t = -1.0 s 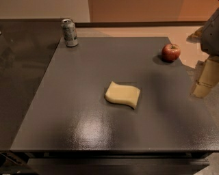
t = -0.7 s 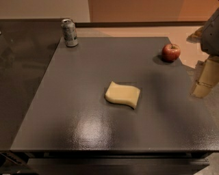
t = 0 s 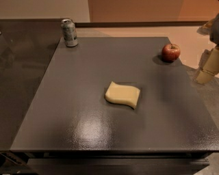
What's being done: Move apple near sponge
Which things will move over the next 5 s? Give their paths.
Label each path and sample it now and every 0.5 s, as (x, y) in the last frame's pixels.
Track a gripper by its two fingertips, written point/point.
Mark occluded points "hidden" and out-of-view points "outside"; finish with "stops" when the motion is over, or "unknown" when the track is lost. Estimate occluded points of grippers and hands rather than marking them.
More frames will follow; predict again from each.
red apple: (171, 53) (171, 53) (171, 53) (171, 53) (171, 53) (171, 53) (171, 53) (171, 53) (171, 53) (166, 55) (160, 57)
robot gripper: (198, 31)/(195, 81) (200, 30)/(191, 70) (203, 33)/(184, 68) (201, 37)/(181, 66) (194, 41)/(176, 66) (185, 44)/(169, 66) (177, 44)/(165, 65) (170, 46)/(163, 62) (169, 47)/(164, 60) (164, 48)/(160, 62) (159, 49)/(155, 65)

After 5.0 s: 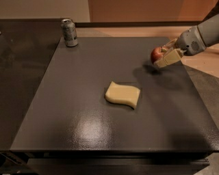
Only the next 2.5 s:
red apple: (160, 57) (154, 64) (147, 71) (142, 77) (141, 80) (139, 81)
robot gripper: (159, 49)/(155, 65) (151, 56)/(150, 73) (142, 63)/(144, 81) (136, 68)/(140, 88) (133, 71)/(139, 91) (134, 65)/(147, 98)

